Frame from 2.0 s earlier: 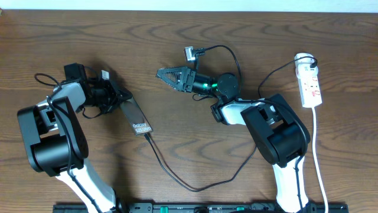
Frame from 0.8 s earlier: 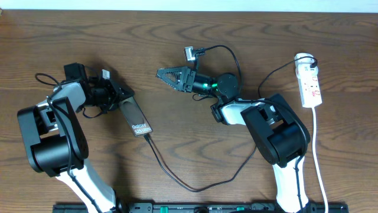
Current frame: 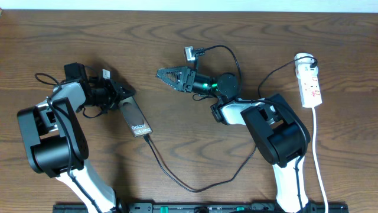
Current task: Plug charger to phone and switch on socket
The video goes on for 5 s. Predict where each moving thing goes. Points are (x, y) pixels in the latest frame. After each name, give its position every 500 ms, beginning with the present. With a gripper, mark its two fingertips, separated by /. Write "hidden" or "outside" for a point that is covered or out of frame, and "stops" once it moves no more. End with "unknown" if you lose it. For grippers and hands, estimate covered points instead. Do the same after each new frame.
Galaxy smartphone: (135, 116) (134, 117) (134, 119) (136, 120) (144, 119) stops
robot's left gripper: (128, 99)/(132, 94) (128, 102)/(133, 94) (128, 103)/(134, 95) (127, 105)/(133, 96) (125, 107)/(132, 98) (114, 105)/(127, 94) (129, 84)/(151, 79) (130, 77)/(152, 71) stops
robot's right gripper: (159, 73)/(158, 75) (159, 73)/(158, 75) (159, 73)/(158, 75) (159, 73)/(158, 75) (159, 73)/(158, 75) (158, 75)/(159, 80) (160, 83)/(166, 91) (185, 80)/(201, 88) (266, 70)/(284, 85) (304, 66)/(323, 82) (304, 71)/(326, 86)

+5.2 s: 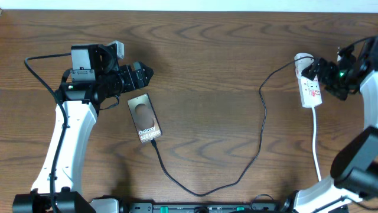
robot's right gripper: (304, 72)/(325, 86) (304, 74)/(327, 83) (303, 72)/(325, 78) (299, 69)/(321, 76) (293, 72)/(314, 78) (293, 72)/(314, 79) (298, 75)/(320, 83) (315, 72)/(341, 82) (320, 77)/(348, 91) (327, 75)/(357, 93) (327, 76)/(357, 93)

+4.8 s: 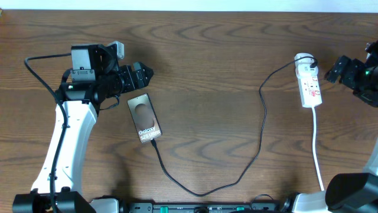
robot's left gripper: (131, 78)/(153, 72) (128, 81)/(150, 74) (113, 85)/(140, 83) (107, 104)/(138, 111) (104, 120)/(133, 123) (97, 121)/(127, 121) stops
robot's right gripper: (327, 76)/(357, 93) (327, 76)/(357, 93) (327, 76)/(357, 93) (327, 76)/(357, 93) (327, 75)/(357, 93) (327, 76)/(357, 93) (327, 76)/(357, 93) (327, 75)/(357, 93) (328, 52)/(360, 67) (299, 68)/(333, 72) (294, 107)/(328, 109)

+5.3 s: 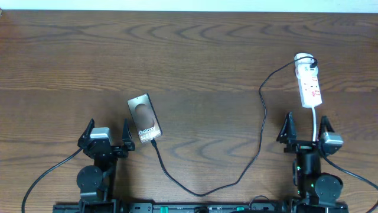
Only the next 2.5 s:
robot's right gripper: (288, 114)/(320, 117) (279, 120)/(311, 121) stops

